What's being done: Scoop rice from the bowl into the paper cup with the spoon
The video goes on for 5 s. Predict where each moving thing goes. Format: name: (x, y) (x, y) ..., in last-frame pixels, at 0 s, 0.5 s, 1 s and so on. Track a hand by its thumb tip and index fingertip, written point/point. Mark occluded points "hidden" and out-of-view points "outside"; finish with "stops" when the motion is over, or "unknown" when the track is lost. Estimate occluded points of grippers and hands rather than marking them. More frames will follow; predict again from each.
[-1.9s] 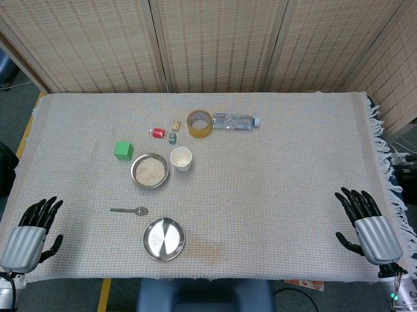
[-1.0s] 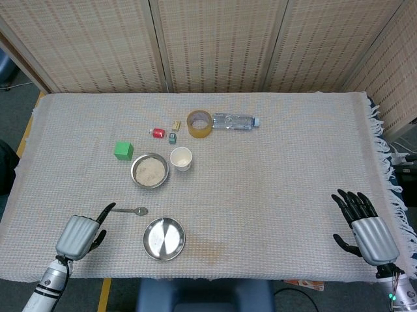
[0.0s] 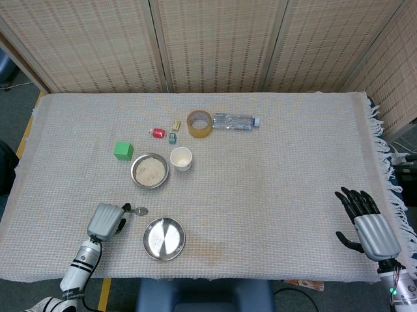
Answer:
metal spoon: (131, 211) (131, 211) (131, 211) (130, 211) (128, 211) (124, 208) (123, 197) (131, 177) (135, 167) stops
left robot hand: (124, 219)/(128, 209) (126, 216)/(130, 207) (124, 215)/(127, 207) (122, 213)/(124, 207) (120, 212)/(122, 207) (116, 209)/(117, 204) (114, 197)/(116, 192) (123, 177)/(124, 172) (132, 166)/(134, 160) (137, 166)/(140, 159) (138, 168)/(143, 161)
right robot hand: (337, 232)/(336, 192) (336, 233)/(335, 193) (337, 234)/(335, 193) (337, 234)/(335, 194) (336, 234)/(334, 194) (335, 235)/(333, 195) (335, 235)/(332, 195) (335, 233)/(333, 194) (332, 238)/(329, 198) (331, 242)/(327, 201) (329, 245)/(323, 205)

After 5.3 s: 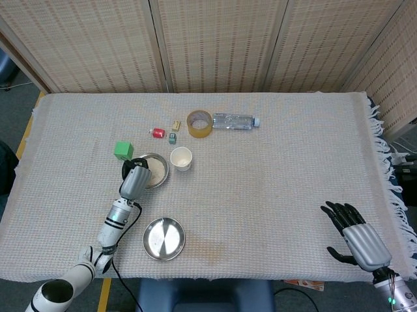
metal spoon: (137, 166) (136, 167) (137, 168) (136, 168) (133, 168) (130, 167) (132, 166) (139, 163) (154, 158) (166, 155) (167, 152)
left robot hand: (139, 169)/(145, 162) (139, 170)/(145, 164) (140, 171)/(146, 165) (136, 169)/(140, 162) (130, 167)/(133, 160) (121, 165)/(124, 159) (123, 165)/(124, 159) (129, 163)/(131, 157) (143, 159)/(145, 152) (157, 155)/(159, 149) (161, 152)/(164, 145)

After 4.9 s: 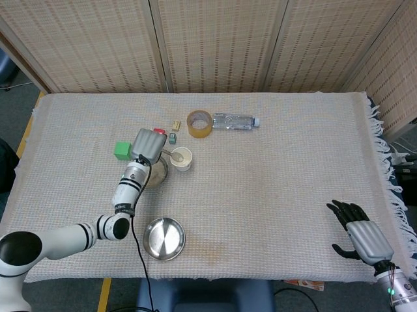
metal spoon: (167, 153) (166, 151) (165, 148) (166, 150) (166, 148) (152, 167) (152, 213) (161, 235) (166, 237) stops
left robot hand: (160, 153)/(163, 146) (164, 150)/(168, 141) (165, 149)/(169, 140) (169, 153)/(175, 146) (167, 150)/(173, 143) (145, 167)/(147, 161) (141, 212)/(143, 206) (150, 234)/(153, 229) (157, 235)/(161, 230) (158, 235)/(166, 221) (149, 230)/(160, 205)
right robot hand: (333, 245)/(327, 204) (334, 244)/(328, 204) (334, 245)/(329, 204) (335, 246)/(330, 205) (334, 246)/(329, 205) (332, 248)/(326, 207) (328, 251)/(321, 211) (327, 252)/(319, 212) (328, 253)/(319, 212) (329, 252)/(321, 211) (328, 246)/(323, 205)

